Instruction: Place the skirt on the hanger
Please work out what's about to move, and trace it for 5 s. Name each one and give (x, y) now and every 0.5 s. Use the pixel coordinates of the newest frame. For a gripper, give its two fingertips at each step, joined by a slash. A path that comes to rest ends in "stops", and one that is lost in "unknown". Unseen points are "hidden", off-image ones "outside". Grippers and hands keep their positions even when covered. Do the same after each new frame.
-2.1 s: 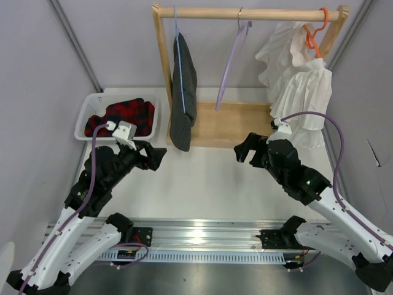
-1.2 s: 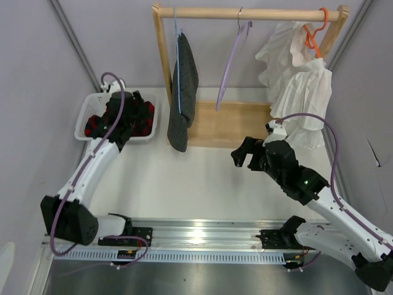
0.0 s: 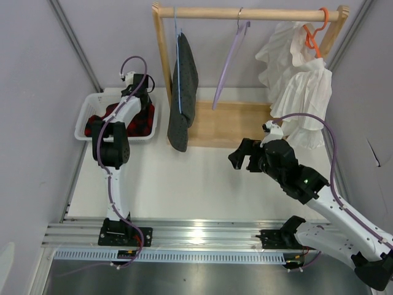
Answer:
red plaid skirt: (123, 120) (123, 120) (123, 120) (124, 118) (129, 111) (131, 96) (120, 84) (119, 111) (151, 138) (190, 143) (203, 136)
white plastic basket: (117, 117) (117, 117) (117, 117) (118, 115) (124, 109) stops
light blue hanger: (178, 61) (178, 61) (178, 61) (178, 61) (178, 61) (178, 61) (178, 61) (178, 61) (178, 61) (180, 61) (186, 59)
robot's left gripper: (133, 108)/(143, 104) (134, 109)/(146, 104) (138, 109)/(145, 107) (138, 100)/(138, 100) (133, 82)/(133, 82) (122, 58)/(122, 58) (93, 20)/(93, 20) (88, 39)/(88, 39) (124, 76)/(124, 76) (190, 79)/(190, 79) (193, 87)/(193, 87)
robot's right gripper: (230, 156)/(249, 157) (229, 156)/(249, 157) (230, 156)/(249, 157) (228, 156)/(247, 157) (226, 157)/(245, 157) (225, 158)/(244, 157) (223, 158)/(242, 158) (222, 159)/(241, 158) (227, 156)/(247, 156) (238, 149)/(258, 152) (243, 145)/(263, 149)

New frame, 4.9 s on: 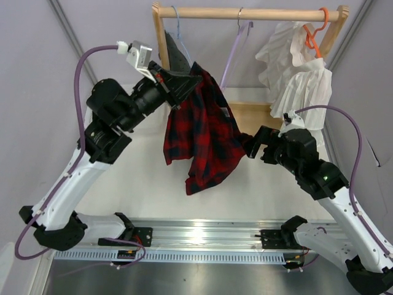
red plaid skirt: (205, 130) (193, 168) (189, 178) (189, 178) (189, 178) (194, 170) (206, 151) (203, 175) (202, 183) stops
dark grey dotted garment: (184, 89) (185, 93) (184, 93) (184, 94) (185, 95) (184, 92) (183, 88) (183, 92) (183, 94) (184, 96) (185, 98)
robot's left gripper: (200, 76)/(200, 76) (192, 159)/(192, 159) (189, 178)/(189, 178) (182, 179)/(182, 179) (180, 179)/(180, 179) (177, 166)/(177, 166) (168, 120)/(169, 120) (171, 164)/(171, 164) (169, 172)/(174, 172) (163, 162)/(171, 162) (167, 150)/(177, 150)
robot's right gripper: (243, 145)/(263, 149) (238, 158)/(257, 162) (232, 170)/(250, 175) (227, 156)/(244, 164) (230, 160)/(244, 167) (236, 155)/(236, 155) (255, 104)/(255, 104) (250, 163)/(250, 163) (242, 182)/(242, 182) stops

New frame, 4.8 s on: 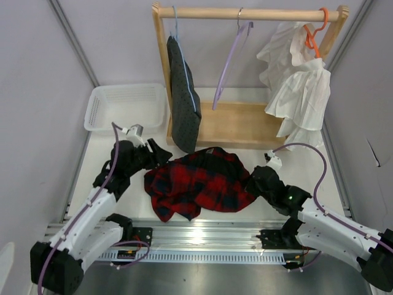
red plaid skirt: (200, 184) (200, 184) (200, 183) (200, 174) (206, 161) (208, 172) (208, 174) stops
robot's left gripper: (161, 156)/(171, 154) (176, 146)/(185, 147) (185, 159)/(193, 162) (188, 145)/(188, 145) (175, 109)/(175, 109) (176, 172)/(176, 172) (178, 164)/(178, 164) (180, 167)/(180, 167) (180, 168)/(181, 168) (176, 169)/(183, 169) (174, 163)/(179, 163)
robot's right gripper: (243, 182)/(243, 182) (243, 182)/(243, 182) (244, 181)/(244, 181) (254, 156)/(254, 156) (264, 112)/(264, 112) (253, 176)/(254, 177) (250, 170)/(260, 175) (231, 182)/(240, 182) (230, 181)/(239, 182) (236, 175)/(243, 176) (234, 176)/(241, 177)

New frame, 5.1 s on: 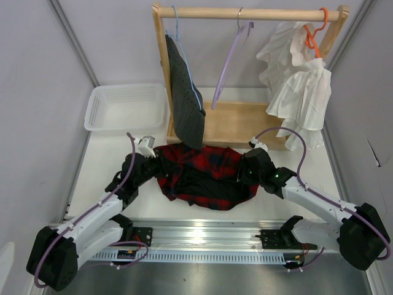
purple hanger: (232, 60) (232, 60) (232, 60) (231, 60) (232, 60) (232, 60) (232, 60) (231, 59) (231, 58) (231, 53) (232, 47)
robot's left gripper: (174, 164)/(177, 163) (171, 173)/(173, 173) (169, 159)/(176, 159) (175, 157)/(182, 158) (180, 93)/(190, 99) (210, 38)/(227, 43) (222, 37)/(240, 43) (224, 40)/(242, 47) (229, 46)/(239, 50) (232, 47)/(234, 48) (232, 43)/(233, 44)

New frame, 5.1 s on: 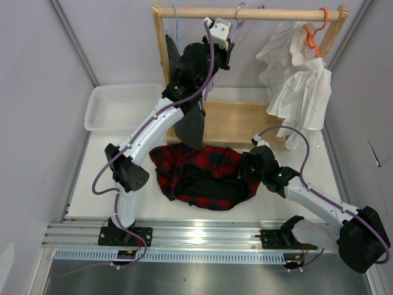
red plaid skirt: (206, 176) (206, 176) (206, 176) (206, 176) (210, 183) stops
purple hanger: (232, 47) (232, 46) (227, 50) (219, 63) (210, 86) (214, 74) (220, 63) (219, 80) (211, 105) (199, 152) (196, 170)
wooden clothes rack: (241, 83) (241, 83) (241, 83) (241, 85) (235, 87) stops
dark grey dotted garment: (186, 96) (186, 96) (185, 96) (186, 103) (176, 110) (178, 102) (178, 106) (178, 110) (178, 105) (179, 100) (181, 100)
light blue hanger: (184, 61) (184, 61) (183, 61) (177, 64) (170, 77) stops
white ruffled skirt: (297, 85) (297, 85) (297, 85) (297, 86) (293, 82) (291, 78) stops
orange hanger: (314, 38) (314, 38) (314, 38) (314, 40) (307, 34) (306, 32) stops
robot's left gripper: (232, 43)/(234, 44) (231, 43)/(233, 43) (225, 45)/(227, 46) (214, 63)/(216, 64) (205, 88)/(207, 89) (207, 76)/(209, 77) (214, 51)/(216, 52) (202, 73)/(204, 75) (200, 100)/(201, 102) (189, 147)/(190, 149) (190, 167)/(191, 168)
robot's right gripper: (234, 172)/(241, 173) (235, 172)/(241, 173) (235, 172)/(241, 173) (236, 171)/(243, 172) (238, 171)/(244, 172) (238, 170)/(245, 172) (238, 170)/(245, 172) (238, 171)/(245, 172) (238, 171)/(245, 172) (242, 171)/(247, 172) (246, 172)/(252, 173)

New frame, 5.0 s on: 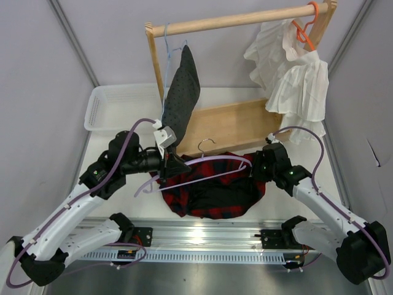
purple hanger: (196, 170) (200, 176) (207, 179) (204, 186) (204, 187) (202, 184) (197, 179) (201, 180) (204, 181) (203, 176) (201, 175)
robot's left gripper: (190, 167)/(191, 168) (191, 173)/(192, 174) (196, 173)/(196, 174) (193, 175)/(194, 176) (191, 176)/(192, 177) (186, 173)/(187, 173) (182, 168)/(183, 169) (186, 171)/(187, 172) (188, 173)/(189, 174) (187, 170)/(188, 170) (186, 169)/(187, 170)
robot's right gripper: (246, 172)/(252, 173) (250, 175)/(256, 176) (260, 176)/(264, 177) (261, 192)/(265, 192) (262, 190)/(267, 191) (259, 181)/(265, 182) (254, 178)/(259, 180) (243, 191)/(247, 192) (245, 192)/(252, 194) (248, 189)/(253, 190) (248, 189)/(253, 190)

